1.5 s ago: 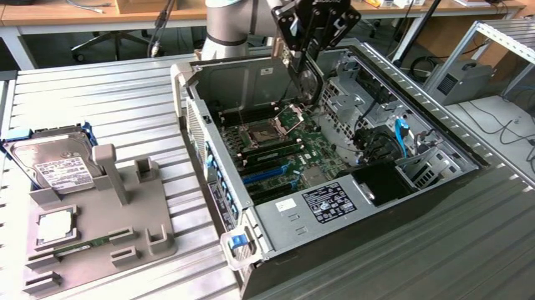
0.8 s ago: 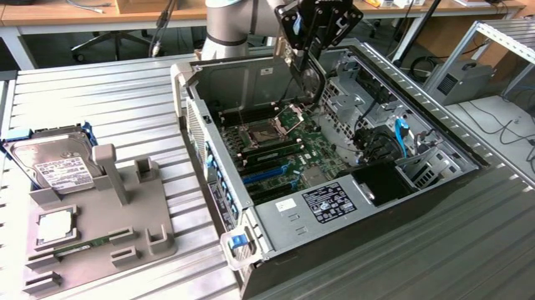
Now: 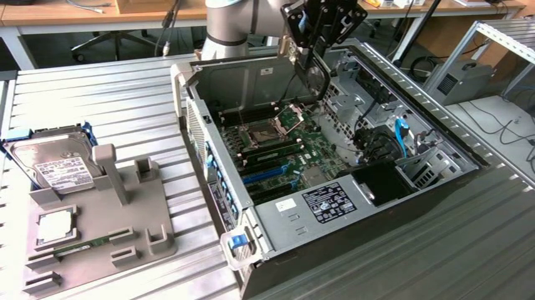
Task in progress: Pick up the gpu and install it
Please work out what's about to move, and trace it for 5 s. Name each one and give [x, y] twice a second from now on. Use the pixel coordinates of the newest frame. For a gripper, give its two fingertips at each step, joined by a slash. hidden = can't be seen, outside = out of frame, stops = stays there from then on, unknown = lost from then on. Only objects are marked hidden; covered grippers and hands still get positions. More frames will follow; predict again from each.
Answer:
green graphics card with black fan: [307, 67] [313, 66] [319, 64] [324, 63] [330, 61] [334, 61] stops
gripper: [315, 62]/[306, 63] [320, 61]/[310, 62] [324, 60]/[315, 61] [331, 59]/[322, 60] [338, 57]/[330, 58] [344, 56]/[336, 57] stops

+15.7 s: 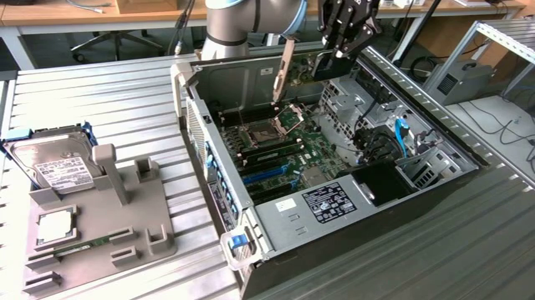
green graphics card with black fan: [318, 67] [316, 67] [313, 67] [311, 68] [308, 68] [305, 68] [300, 69] [296, 70] [291, 71] stops
gripper: [325, 58]/[331, 64] [323, 59]/[329, 65] [321, 59]/[327, 65] [319, 59]/[325, 65] [316, 60]/[322, 66] [312, 60]/[318, 66] [308, 61]/[313, 67] [303, 61]/[309, 68] [299, 62]/[305, 68] stops

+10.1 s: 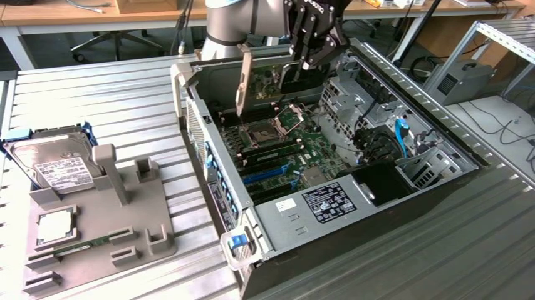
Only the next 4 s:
green graphics card with black fan: [283, 81] [283, 83] [282, 85] [281, 86] [280, 88] [279, 89] stops
gripper: [294, 70]/[300, 76] [293, 72]/[299, 78] [292, 74]/[297, 81] [291, 76]/[297, 83] [291, 78]/[296, 84] [290, 79]/[295, 86] [289, 80]/[295, 87] stops

